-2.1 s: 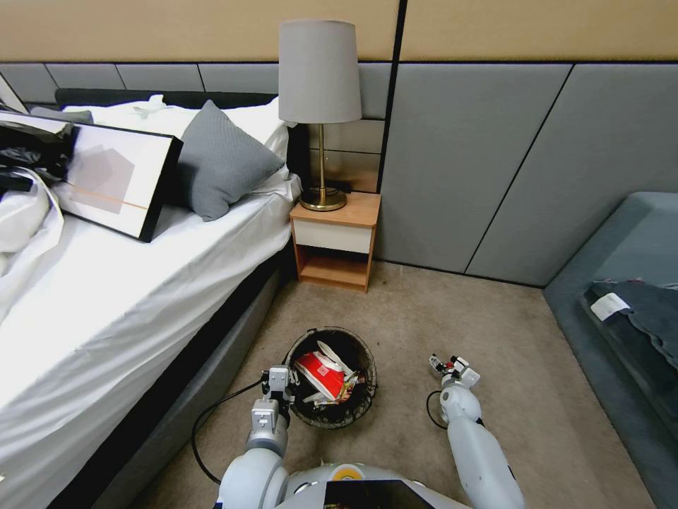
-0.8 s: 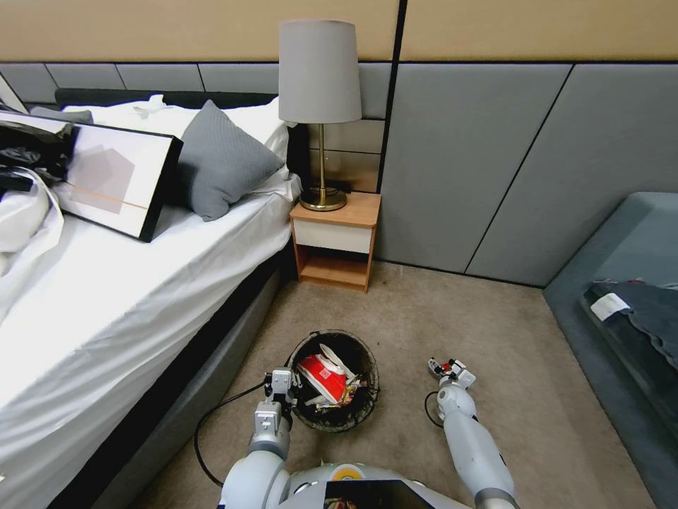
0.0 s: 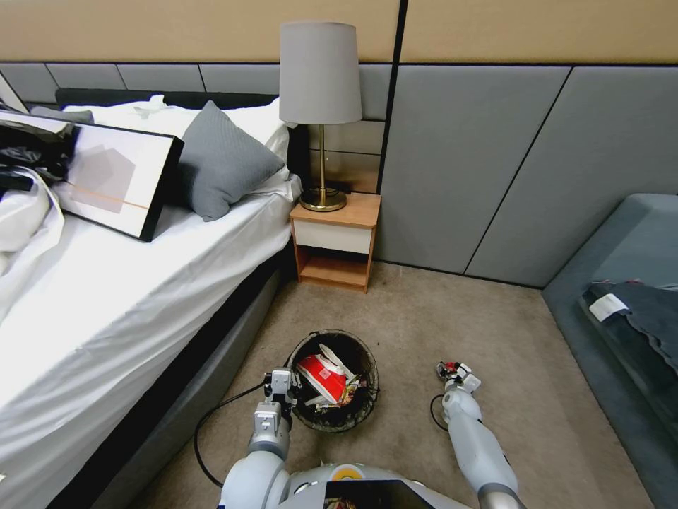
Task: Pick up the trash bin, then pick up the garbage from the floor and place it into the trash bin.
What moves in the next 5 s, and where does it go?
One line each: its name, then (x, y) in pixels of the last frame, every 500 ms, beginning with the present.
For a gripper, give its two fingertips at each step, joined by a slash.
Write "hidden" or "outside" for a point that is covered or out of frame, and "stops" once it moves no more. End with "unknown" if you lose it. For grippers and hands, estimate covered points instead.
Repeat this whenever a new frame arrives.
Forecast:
small red wrapper: (448, 367) (446, 370) (447, 372) (436, 368) (397, 354) (357, 340) (336, 356) (331, 367) (334, 371) stops
robot's right gripper: (454, 377)/(439, 365) (450, 375)/(445, 371) (447, 374)/(447, 374) (450, 357)/(450, 357) (422, 299)/(422, 299) (353, 321)/(353, 322) (332, 355)/(332, 355) (335, 359)/(331, 363) (347, 345)/(328, 363) (361, 329)/(331, 353) (435, 296)/(391, 304)

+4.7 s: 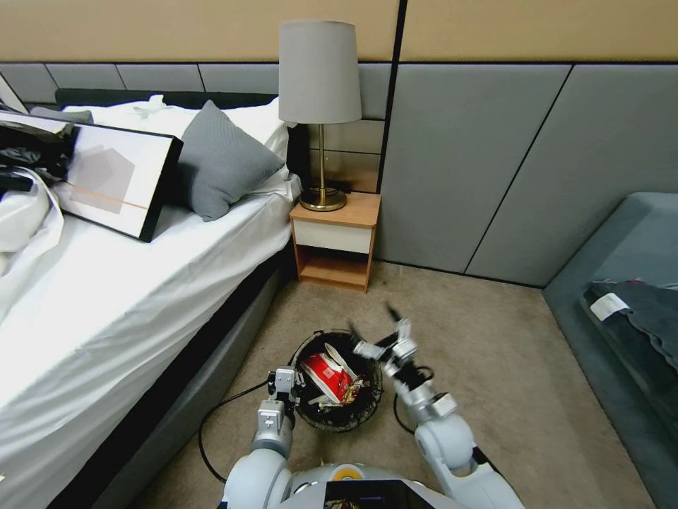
trash bin with black liner: (336, 381) (336, 381) (336, 380) (336, 380) (338, 382) (340, 390) (341, 394) (342, 397) stops
small red wrapper: (335, 374) (335, 374) (335, 374) (335, 374) (335, 375) (338, 382) (339, 385) (341, 388) stops
robot's left gripper: (298, 359)/(299, 359) (297, 359)/(298, 360) (297, 358)/(298, 358) (297, 358)/(298, 358) (298, 359)/(299, 359) (300, 364)/(301, 365) (301, 366)/(302, 366) (301, 368)/(302, 368) stops
robot's right gripper: (391, 298)/(354, 314) (446, 300)/(402, 306) (444, 305)/(401, 310) (445, 306)/(403, 310) (444, 302)/(402, 307) (444, 302)/(400, 309) (448, 311)/(403, 319) (440, 315)/(394, 329) stops

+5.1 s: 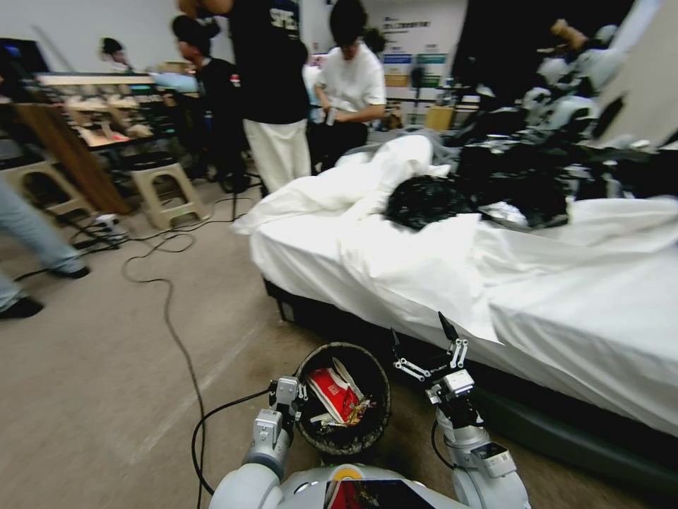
trash bin with black liner: (342, 402) (341, 400) (341, 397) (341, 394) (342, 394) (333, 380) (322, 364) (303, 350) (282, 349) (275, 360) (270, 373)
small red wrapper: (341, 391) (340, 389) (340, 388) (340, 386) (340, 385) (332, 373) (323, 359) (306, 347) (286, 350) (279, 362) (275, 372)
robot's left gripper: (303, 372)/(304, 372) (302, 370)/(303, 370) (302, 369)/(302, 369) (301, 368)/(302, 368) (302, 367)/(303, 367) (302, 364)/(303, 364) (289, 347)/(289, 347) (257, 336)/(258, 336) (240, 347)/(240, 346) (235, 364)/(236, 363) (232, 372)/(233, 371)

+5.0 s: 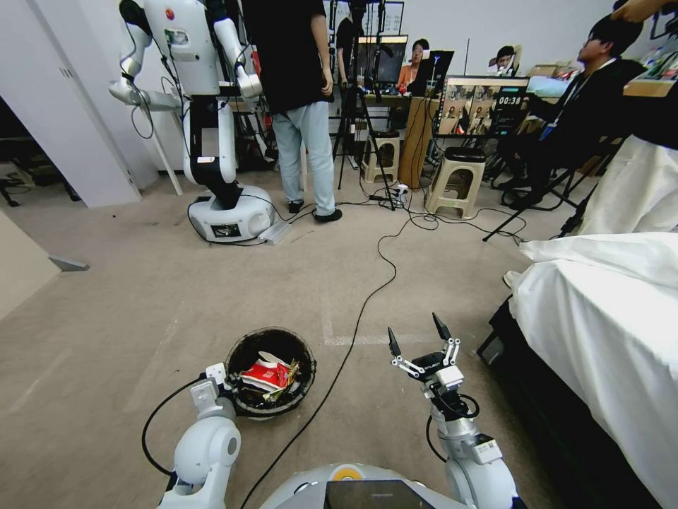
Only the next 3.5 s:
trash bin with black liner: (270, 373) (268, 373) (265, 374) (264, 374) (258, 377) (252, 380) stops
small red wrapper: (275, 372) (275, 367) (272, 365) (271, 366) (264, 367) (259, 368) hidden hidden
robot's left gripper: (232, 372)/(233, 371) (228, 372)/(241, 367) (224, 371)/(248, 362) (224, 363)/(249, 355) (223, 357)/(249, 348) (221, 339)/(250, 333) (251, 326)/(290, 330) (255, 330)/(295, 335)

